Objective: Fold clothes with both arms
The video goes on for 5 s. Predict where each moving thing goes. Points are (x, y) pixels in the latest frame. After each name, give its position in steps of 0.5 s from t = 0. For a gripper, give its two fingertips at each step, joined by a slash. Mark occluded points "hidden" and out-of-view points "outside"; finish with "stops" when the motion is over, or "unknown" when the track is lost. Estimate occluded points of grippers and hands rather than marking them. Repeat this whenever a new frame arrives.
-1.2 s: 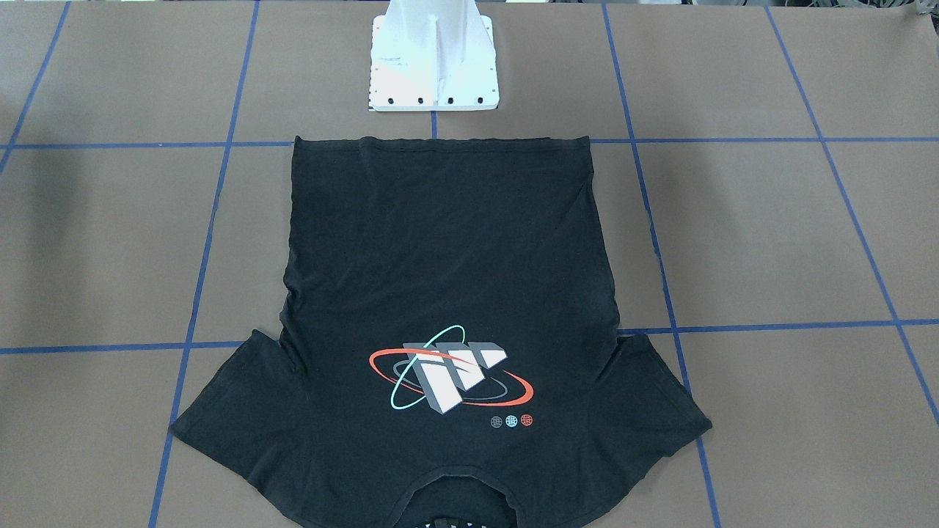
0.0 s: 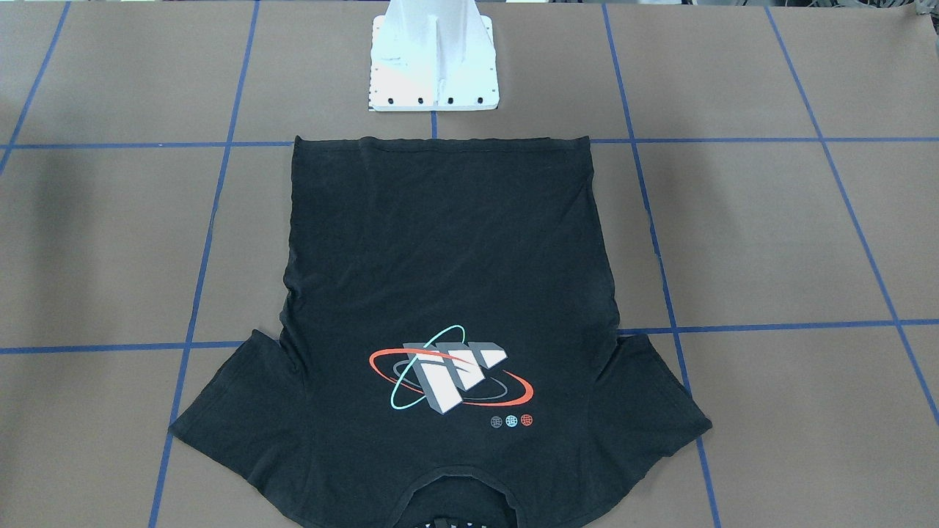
robot's right gripper: outside outside (89, 359)/(31, 369) (161, 384)/(104, 396) (183, 405)/(126, 412) (183, 423)/(126, 423) (187, 424)/(136, 424) (188, 424)/(156, 424) (188, 427)/(157, 427) stops

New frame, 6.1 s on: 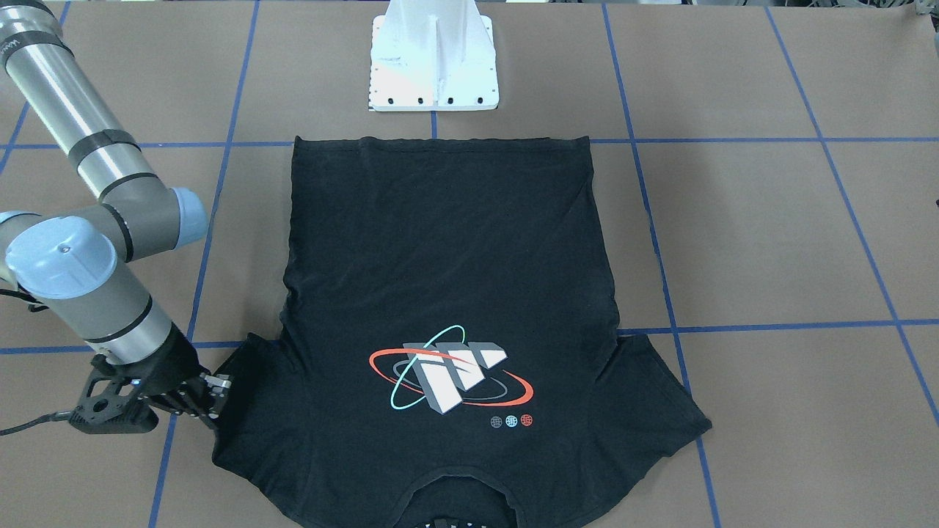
robot's left gripper: outside outside outside (916, 264)/(852, 237) (768, 292)/(710, 270) (740, 360)/(688, 340) (750, 404)/(706, 388) (747, 432)/(715, 422) (731, 431)/(702, 422) (724, 431)/(699, 423) (717, 433)/(693, 425)
robot's right gripper: (219, 425)/(219, 425) (328, 415)/(328, 415) (361, 425)/(361, 425) (372, 429)/(371, 428) (427, 411)/(375, 406) (390, 343)/(335, 344) (357, 321)/(305, 323) stops

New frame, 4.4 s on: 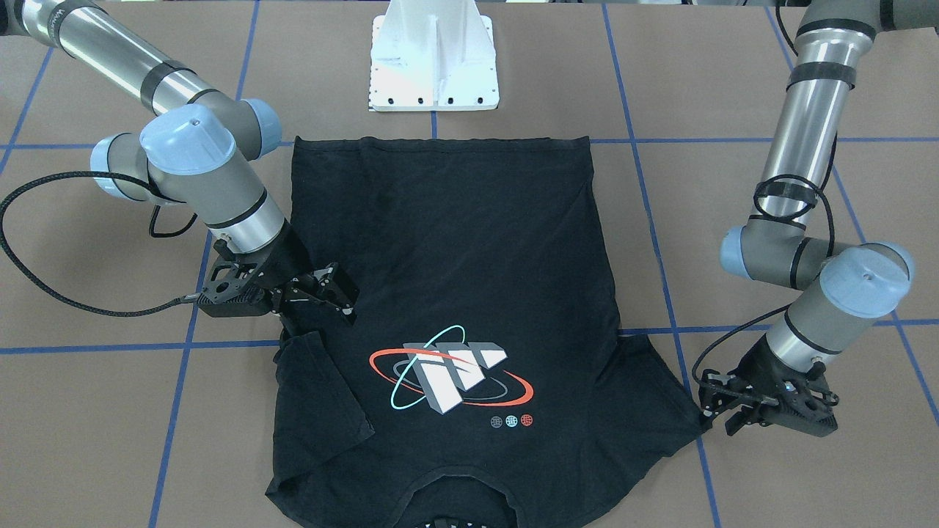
robot's left gripper: (725, 431)/(700, 423) (718, 433)/(694, 425) (713, 433)/(693, 427) (712, 433)/(694, 428) (701, 429)/(699, 429) (664, 407)/(663, 407) (594, 392)/(593, 392) (556, 400)/(555, 400) (564, 398)/(533, 396) (582, 349)/(539, 340) (592, 329)/(547, 319)
robot's right gripper: (351, 324)/(300, 325) (351, 324)/(300, 325) (351, 324)/(300, 325) (351, 324)/(300, 325) (352, 324)/(301, 326) (349, 327)/(297, 328) (347, 329)/(295, 329) (346, 329)/(294, 329) (347, 328)/(295, 328) (350, 289)/(303, 282) (318, 209)/(281, 193)

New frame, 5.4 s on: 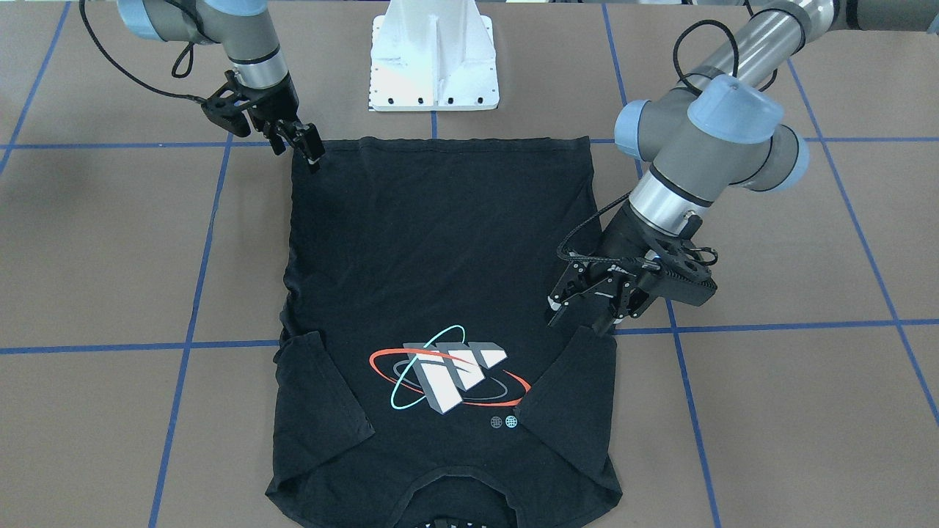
robot's left gripper: (593, 333)/(548, 323) (584, 333)/(540, 323) (581, 331)/(536, 321) (581, 331)/(536, 321) (586, 335)/(542, 326) (588, 335)/(544, 326) (589, 335)/(545, 326) (589, 334)/(545, 325) (617, 294)/(576, 284) (627, 197)/(590, 189) (607, 167)/(571, 163)
robot's right gripper: (315, 172)/(283, 155) (314, 151)/(285, 136) (311, 142)/(290, 132) (307, 141)/(290, 133) (307, 141)/(291, 133) (306, 141)/(291, 134) (303, 140)/(297, 137) (300, 138)/(300, 138) (305, 128)/(305, 128) (312, 118)/(312, 118) (309, 128)/(307, 128)

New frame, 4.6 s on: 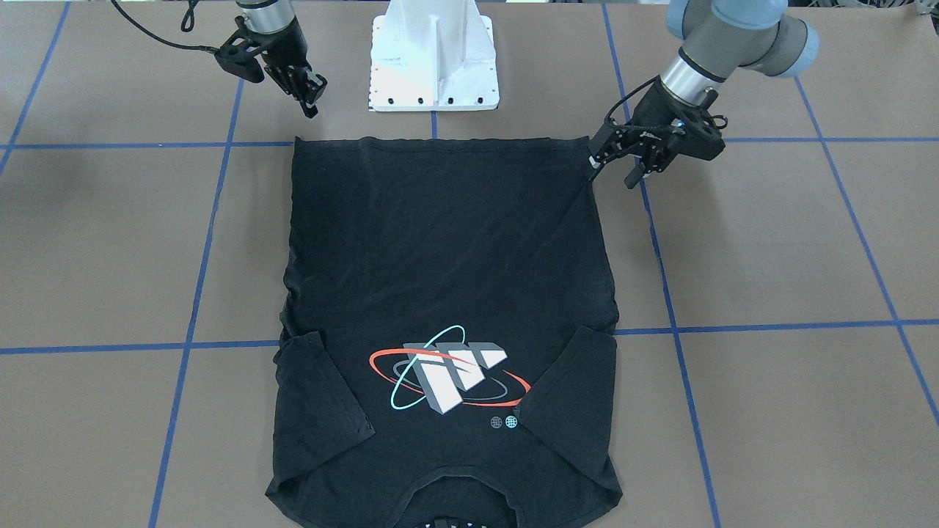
robot's left gripper: (624, 188)/(587, 181) (606, 166)/(569, 162) (604, 165)/(568, 161) (603, 164)/(567, 160) (602, 163)/(566, 159) (595, 158)/(559, 155) (580, 145)/(546, 145) (595, 146)/(562, 149) (596, 143)/(566, 147) stops
robot's right gripper: (313, 118)/(313, 118) (308, 132)/(305, 130) (310, 148)/(285, 136) (311, 151)/(283, 138) (306, 151)/(293, 145) (299, 146)/(298, 146) stops

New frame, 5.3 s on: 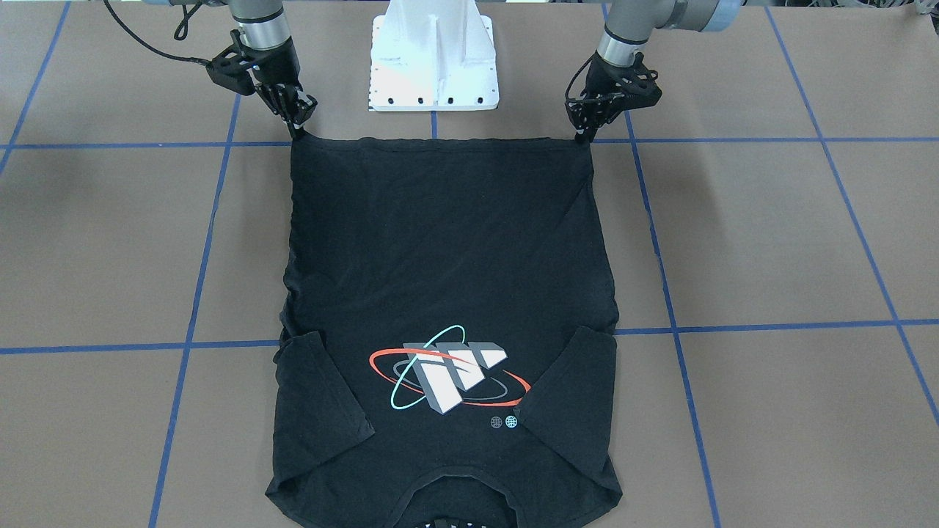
black printed T-shirt: (446, 336) (448, 329) (450, 323) (451, 322) (452, 341) (453, 378) (453, 384) (454, 388) (455, 391) stops
robot's left gripper: (586, 142)/(577, 143) (578, 126)/(578, 126) (573, 92)/(572, 92) (560, 92)/(559, 92) (586, 158)/(585, 158) (628, 237)/(627, 237) (652, 296)/(651, 296) (656, 346)/(655, 346) (664, 395)/(663, 395) (662, 420)/(661, 420) (660, 426)/(658, 427)
robot's right gripper: (300, 140)/(299, 139) (298, 141)/(297, 140) (291, 118)/(291, 118) (296, 124)/(295, 124) (294, 188)/(293, 187) (250, 268)/(249, 267) (239, 326)/(238, 325) (246, 389)/(245, 388) (252, 420)/(251, 419) (249, 433)/(248, 432) (253, 442)/(252, 441)

